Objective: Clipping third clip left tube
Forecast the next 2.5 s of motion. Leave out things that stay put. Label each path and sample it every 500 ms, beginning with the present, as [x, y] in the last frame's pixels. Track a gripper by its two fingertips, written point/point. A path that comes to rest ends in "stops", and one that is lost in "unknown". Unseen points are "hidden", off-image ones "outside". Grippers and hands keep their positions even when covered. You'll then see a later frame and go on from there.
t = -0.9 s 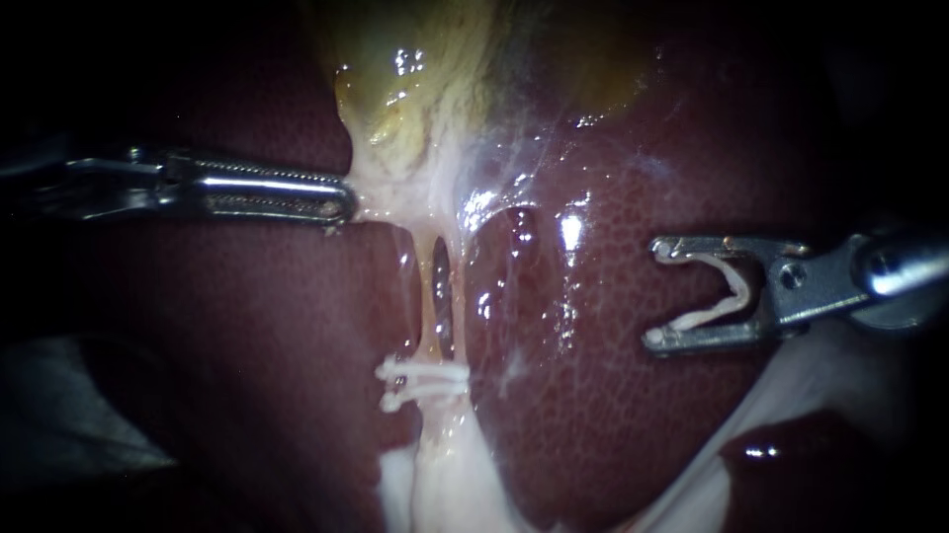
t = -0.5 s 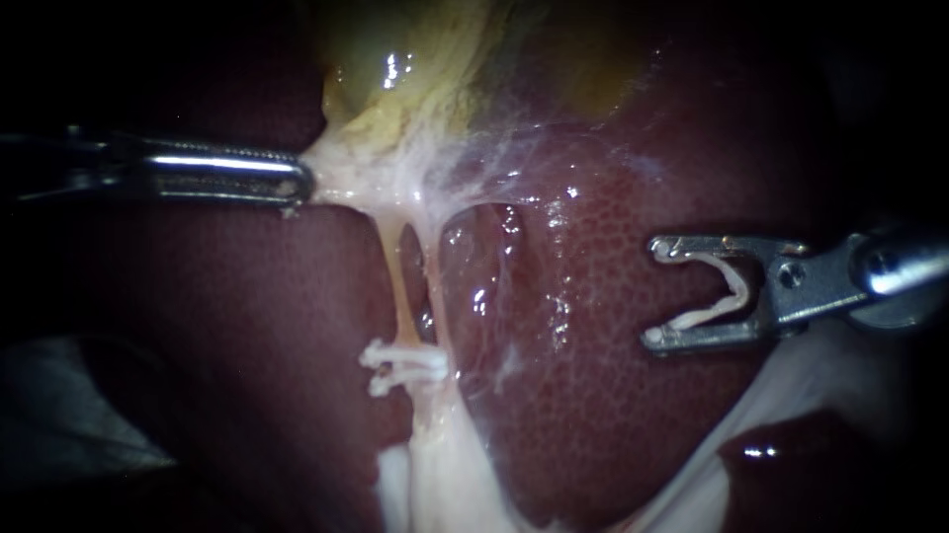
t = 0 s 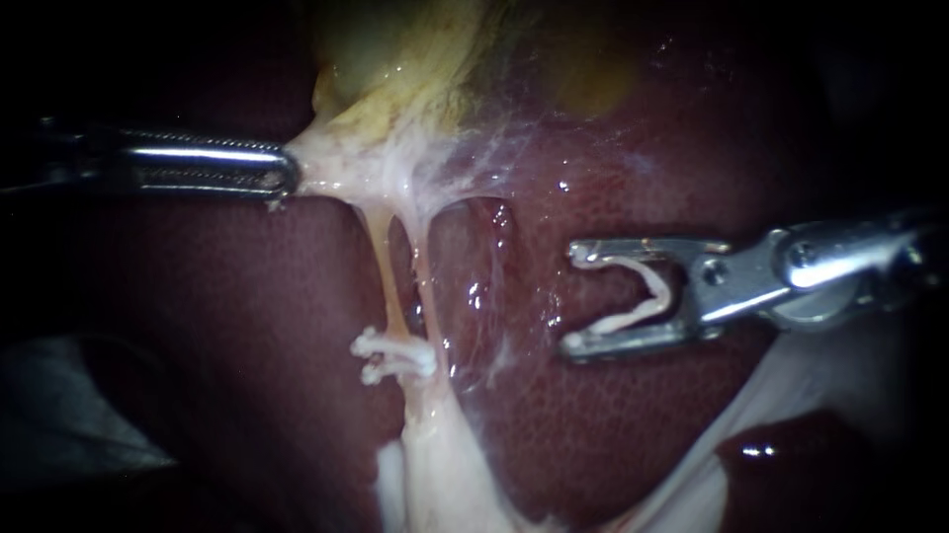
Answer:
white surgical clip: [620, 296] [546, 297] [473, 297] [432, 295] [414, 290] [396, 285]
right gripper: [569, 252]/[560, 348] [497, 255]/[489, 344] [425, 258]/[417, 339] [383, 263]/[377, 329] [360, 269]/[358, 315] [338, 274]/[338, 302]

